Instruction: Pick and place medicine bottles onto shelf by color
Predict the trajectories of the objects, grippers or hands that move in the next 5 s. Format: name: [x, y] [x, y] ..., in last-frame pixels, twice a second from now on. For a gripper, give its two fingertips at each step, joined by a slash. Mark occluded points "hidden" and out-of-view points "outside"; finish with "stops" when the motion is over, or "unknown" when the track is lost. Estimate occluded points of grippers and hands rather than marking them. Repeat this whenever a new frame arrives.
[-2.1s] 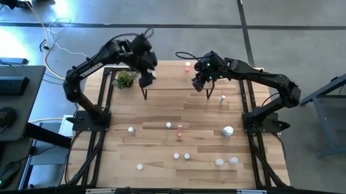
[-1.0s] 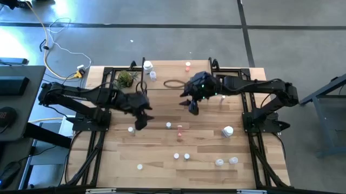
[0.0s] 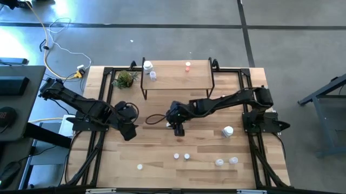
green bottle with white cap: [169, 126] hidden hidden hidden hidden hidden [200, 60] [205, 59] hidden hidden [204, 65]
robot's left gripper: [135, 118]/[138, 126] [135, 118]/[137, 126] [134, 118]/[137, 126] [134, 118]/[137, 126] [135, 116]/[138, 124] [137, 108]/[142, 115] [139, 103]/[144, 109] [138, 102]/[144, 108] [138, 101]/[144, 108] [138, 100]/[144, 107] [139, 104]/[143, 111]
robot's right gripper: [168, 126]/[168, 119] [167, 128]/[167, 121] [168, 129]/[167, 123] [168, 128]/[168, 124] [168, 117]/[168, 114] [177, 89]/[178, 86] [195, 63]/[197, 60] [205, 58]/[207, 55] [202, 66]/[204, 63] stops

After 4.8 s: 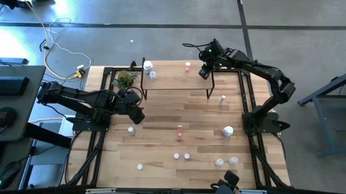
robot's left gripper: [138, 101]/[144, 108] [139, 106]/[143, 113] [138, 107]/[143, 114] [132, 116]/[135, 123] [123, 121]/[129, 128] [124, 126]/[131, 129] [127, 125]/[134, 128] [127, 127]/[134, 130] [128, 128]/[134, 131] [130, 130]/[133, 131] [133, 123]/[136, 125]
robot's right gripper: [202, 68]/[205, 64] [202, 67]/[205, 63] [204, 64]/[208, 60] [206, 62]/[210, 57] stops

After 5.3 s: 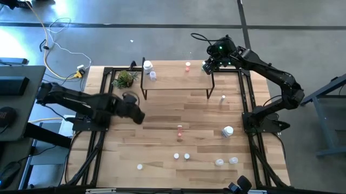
robot's left gripper: [137, 110]/[140, 112] [142, 86]/[144, 88] [146, 73]/[149, 76] [148, 82]/[150, 85] [148, 81]/[150, 84] [148, 82]/[150, 84] [148, 81]/[150, 84] [147, 81]/[150, 85] [147, 80]/[151, 85] [149, 74]/[152, 80] [147, 78]/[150, 84]
robot's right gripper: [205, 62]/[210, 57] [205, 61]/[210, 58] [205, 62]/[210, 58] [206, 62]/[211, 59] [206, 63]/[211, 59] [206, 66]/[211, 62] [206, 67]/[211, 63] [206, 67]/[211, 63] [209, 66]/[213, 62] [208, 70]/[213, 67] [215, 79]/[220, 76]

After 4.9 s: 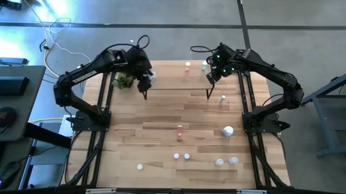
robot's left gripper: [147, 75]/[150, 81] [144, 86]/[147, 92] [145, 86]/[148, 92] [146, 85]/[148, 91] stops
robot's right gripper: [213, 77]/[218, 73] [222, 85]/[228, 81] [227, 92]/[233, 89] [224, 95]/[229, 93] [222, 97]/[228, 95] [222, 96]/[227, 93] [222, 98]/[227, 95] [222, 98]/[225, 96] [222, 98]/[224, 97] [226, 91]/[228, 90] [224, 69]/[226, 68]

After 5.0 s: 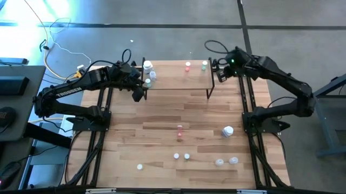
robot's right gripper: [224, 69]/[226, 68] [212, 67]/[214, 65] [206, 76]/[208, 74] [207, 78]/[208, 76] [206, 78]/[208, 76] [206, 77]/[208, 74] [208, 73]/[211, 70] [211, 82]/[214, 79] [219, 99]/[222, 96] [226, 118]/[230, 116] [228, 125]/[235, 122]

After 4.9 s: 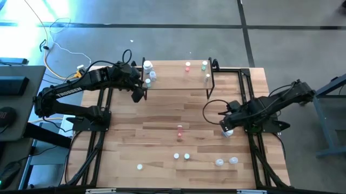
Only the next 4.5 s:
robot's right gripper: [228, 124]/[234, 121] [225, 133]/[233, 129] [225, 133]/[233, 130] [227, 133]/[231, 132] [225, 132]/[226, 132] [223, 132]/[228, 130] [225, 129]/[233, 125] [225, 127]/[230, 120] [226, 128]/[229, 120] [228, 130]/[232, 123]

